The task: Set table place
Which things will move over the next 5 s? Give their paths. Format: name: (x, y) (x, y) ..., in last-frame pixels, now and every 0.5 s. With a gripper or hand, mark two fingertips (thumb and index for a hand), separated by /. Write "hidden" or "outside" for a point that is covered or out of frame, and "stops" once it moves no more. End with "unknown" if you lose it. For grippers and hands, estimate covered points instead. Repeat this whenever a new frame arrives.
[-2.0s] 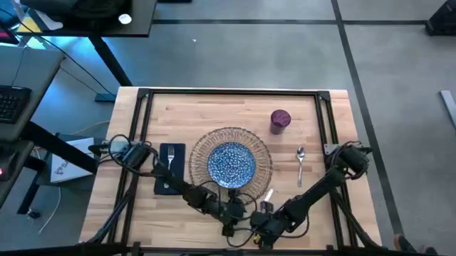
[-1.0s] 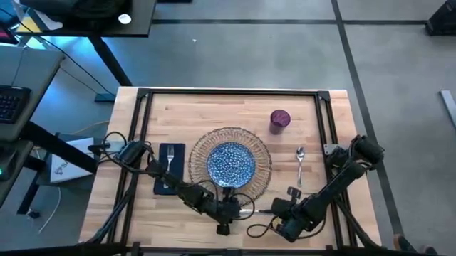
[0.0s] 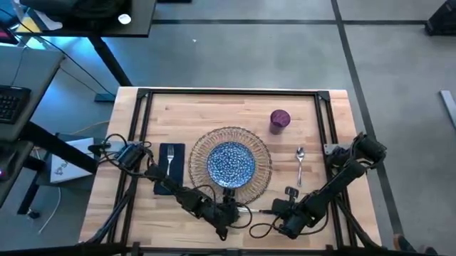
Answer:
silver table knife: (255, 211) (256, 213) (256, 215) (256, 216) (256, 217) (256, 218) (258, 222) (262, 224) stops
left gripper: (239, 209)/(237, 217) (239, 213)/(238, 223) (241, 216)/(239, 227) (242, 219)/(241, 226) (242, 219)/(242, 223) (242, 219)/(242, 223) (244, 221)/(244, 225) (248, 223)/(248, 227) stops
right gripper: (259, 210)/(259, 213) (259, 212)/(259, 215) (259, 214)/(259, 217) (259, 215)/(259, 218) (259, 216)/(259, 219) (258, 217)/(259, 222) (259, 217)/(260, 226) (258, 220)/(258, 230) (258, 222)/(258, 231) (257, 223)/(258, 230) (253, 219)/(254, 229)

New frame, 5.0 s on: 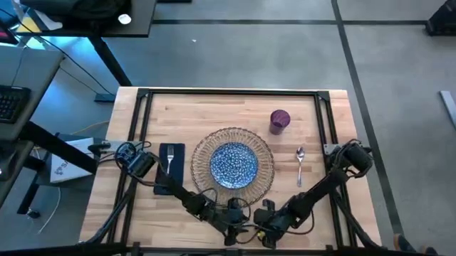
silver table knife: (264, 226) (264, 225) (263, 225) (260, 216) (258, 207) (257, 199) (254, 195) (253, 194) (253, 193) (275, 187) (286, 181)
left gripper: (249, 225)/(249, 230) (249, 224)/(248, 228) (248, 223)/(247, 227) (245, 215)/(245, 219) (243, 208)/(243, 212) (243, 203)/(243, 207) (243, 200)/(242, 204) (243, 200)/(242, 204) (242, 199)/(242, 203) (236, 197)/(234, 206) (233, 200)/(230, 209)
right gripper: (253, 219)/(254, 229) (252, 218)/(253, 228) (258, 216)/(257, 227) (276, 214)/(275, 224) (283, 210)/(280, 220) (266, 203)/(263, 211) (250, 196)/(247, 204) (245, 195)/(243, 201) (239, 193)/(239, 198) (268, 186)/(269, 190) (281, 176)/(283, 179)

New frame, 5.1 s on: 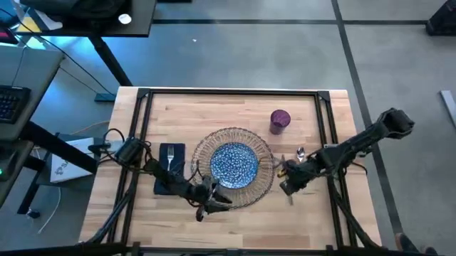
silver table knife: (287, 180) (287, 171) (285, 165) (286, 168) (288, 166) stops
left gripper: (232, 201)/(229, 210) (228, 194)/(225, 202) (225, 185)/(223, 193) (226, 181)/(225, 189) (226, 185)/(223, 193) (224, 188)/(221, 195) (224, 190)/(220, 197) stops
right gripper: (282, 174)/(284, 176) (283, 168)/(286, 168) (283, 163)/(286, 163) (283, 165)/(287, 165) (285, 164)/(289, 164) stops

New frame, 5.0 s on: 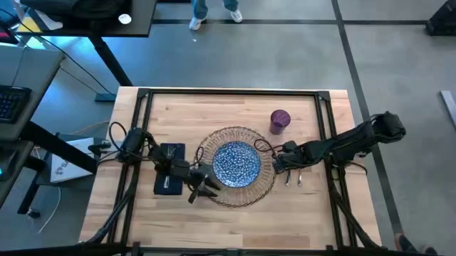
left gripper: (221, 189)/(217, 196) (221, 189)/(217, 196) (221, 189)/(217, 196) (221, 189)/(217, 196) (221, 189)/(217, 196) (221, 189)/(217, 196) (220, 189)/(217, 196) (215, 182)/(211, 189) (201, 163)/(198, 169) (195, 150)/(192, 156) (188, 138)/(187, 142)
right gripper: (285, 163)/(290, 163) (288, 166)/(292, 166) (288, 165)/(293, 165) (289, 164)/(293, 164) (290, 163)/(294, 163) (290, 163)/(295, 163) (288, 164)/(296, 164) (286, 158)/(295, 159) (290, 147)/(297, 149) (295, 135)/(298, 139) (299, 123)/(299, 129)

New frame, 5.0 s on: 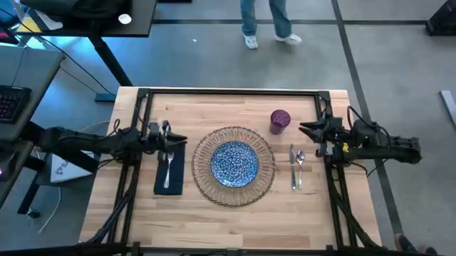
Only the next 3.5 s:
left gripper: (188, 138)/(187, 142) (181, 141)/(180, 145) (177, 145)/(176, 149) (177, 148)/(176, 151) stops
right gripper: (299, 123)/(299, 129) (295, 131)/(294, 136) (290, 141)/(290, 144) (288, 147)/(288, 150) stops
hand of person in jeans on the left: outside outside outside outside (284, 6)/(280, 9) (294, 20)/(290, 22) (296, 18)/(292, 22) (292, 10)/(288, 13)
hand of person in jeans on the right: outside outside outside (328, 1)/(330, 6) outside (365, 7)/(366, 11) (368, 19)/(369, 24) (359, 47)/(360, 53)

